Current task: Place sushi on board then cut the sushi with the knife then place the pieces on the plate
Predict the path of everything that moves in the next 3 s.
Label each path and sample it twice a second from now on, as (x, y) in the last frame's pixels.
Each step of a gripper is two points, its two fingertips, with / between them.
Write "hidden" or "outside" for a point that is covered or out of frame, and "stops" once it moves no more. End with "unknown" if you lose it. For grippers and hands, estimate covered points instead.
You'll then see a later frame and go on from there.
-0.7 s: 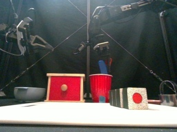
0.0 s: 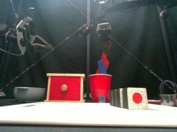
red plastic knife: (103, 62) (105, 49) (107, 35) (113, 46) (115, 50) (115, 55) (116, 61)
left gripper: (53, 49)/(53, 50) (55, 37)/(54, 39) (57, 25)/(56, 27) (68, 23)/(69, 31) (83, 36)/(82, 47) (94, 52)/(90, 60) (97, 60)/(90, 65)
right gripper: (107, 55)/(106, 54) (114, 42)/(113, 41) (121, 29)/(119, 28) (130, 43)/(129, 42) (134, 48)/(133, 46) (135, 52)/(134, 51) (136, 57)/(135, 55)

